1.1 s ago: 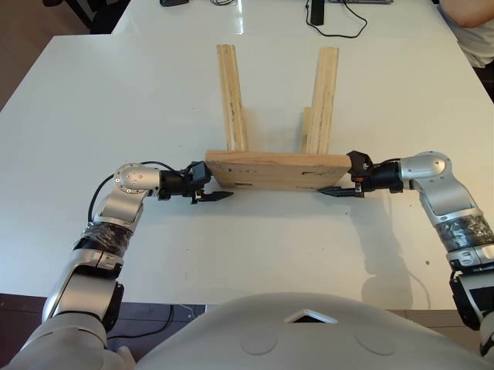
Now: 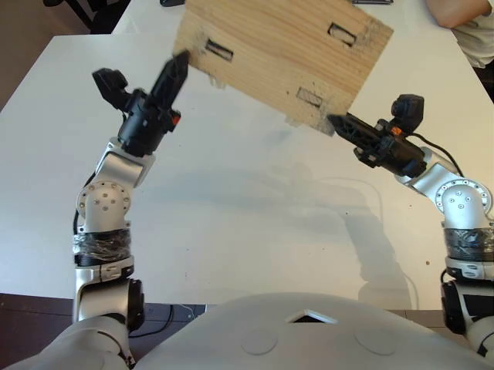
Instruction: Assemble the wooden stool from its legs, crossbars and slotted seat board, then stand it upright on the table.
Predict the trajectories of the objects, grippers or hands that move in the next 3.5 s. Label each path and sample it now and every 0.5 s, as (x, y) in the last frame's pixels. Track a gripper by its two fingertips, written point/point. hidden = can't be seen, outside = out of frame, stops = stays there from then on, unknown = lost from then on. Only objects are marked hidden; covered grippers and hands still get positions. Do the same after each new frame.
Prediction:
left gripper: (188, 51)/(188, 62) (197, 48)/(197, 60) (207, 46)/(206, 59) (206, 56)/(208, 67) (189, 84)/(200, 90) (172, 112)/(191, 112) (167, 117)/(189, 115) (152, 117)/(176, 110)
right gripper: (327, 116)/(329, 123) (337, 84)/(337, 94) (347, 51)/(345, 65) (350, 42)/(351, 56) (342, 69)/(354, 77) (335, 95)/(358, 97) (346, 114)/(371, 118) (353, 102)/(379, 105)

